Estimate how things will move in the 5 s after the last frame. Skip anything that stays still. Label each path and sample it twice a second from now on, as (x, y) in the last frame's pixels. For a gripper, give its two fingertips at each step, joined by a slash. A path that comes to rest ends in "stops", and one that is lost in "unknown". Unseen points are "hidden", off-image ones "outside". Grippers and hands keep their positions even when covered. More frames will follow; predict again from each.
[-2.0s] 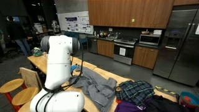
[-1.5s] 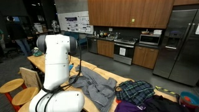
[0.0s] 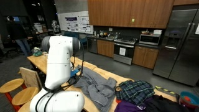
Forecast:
gripper: (75, 79)/(70, 83) (76, 79)/(70, 82) (74, 76)/(70, 80) (72, 74)/(67, 78) (70, 74)/(65, 78) (69, 75)/(68, 76) (70, 72)/(70, 72) (69, 63)/(69, 63) (70, 61)/(69, 62) (71, 61)/(69, 64) (71, 62)/(68, 67)

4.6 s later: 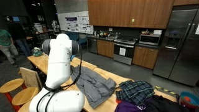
gripper: (72, 61)/(69, 65) (71, 63)/(68, 68) (73, 66)/(69, 71) (77, 70)/(72, 75) (81, 76)/(75, 80) (89, 76)/(82, 78) (90, 74)/(84, 76) (90, 74)/(84, 76) (91, 74)/(85, 76) (96, 77)/(90, 78) (99, 82)/(92, 81)

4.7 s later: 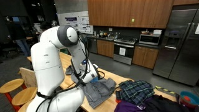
gripper: (98, 78)/(91, 79) (99, 82)/(92, 82) (99, 82)/(92, 81) (99, 82)/(92, 81) (99, 82)/(92, 81) (101, 81)/(93, 80) (106, 80)/(99, 78) (110, 80)/(103, 75) (116, 78)/(110, 73) (113, 77)/(107, 73) (114, 79)/(108, 77)

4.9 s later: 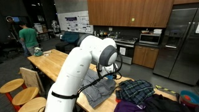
gripper: (114, 79)/(108, 77) (115, 82)/(109, 79) (116, 81)/(110, 78) (116, 77)/(109, 75) (116, 84)/(109, 82) (115, 84)/(108, 82) (113, 78)/(107, 75) (113, 78)/(107, 74) (113, 79)/(107, 76) (115, 83)/(109, 79) (117, 84)/(110, 80)

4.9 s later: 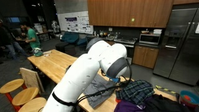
gray shirt: (91, 84) (91, 84) (92, 84) (93, 84) (95, 83) (97, 81) (99, 81) (101, 82) stops
gripper: (117, 84)/(110, 80) (116, 83)/(109, 80) (115, 83)/(112, 81) (115, 82)/(114, 81) (118, 78)/(117, 77) (123, 74)/(122, 73) (127, 73)/(127, 72) (133, 76)/(133, 75) (134, 79)/(133, 76) (125, 79)/(121, 75) (113, 81)/(107, 78)

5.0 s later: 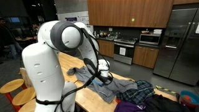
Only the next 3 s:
gripper: (113, 81)/(107, 78) (110, 82)/(103, 80) (110, 91)/(103, 87) (112, 96)/(106, 91) (114, 102)/(108, 96) (112, 101)/(109, 98) (112, 98)/(111, 97)

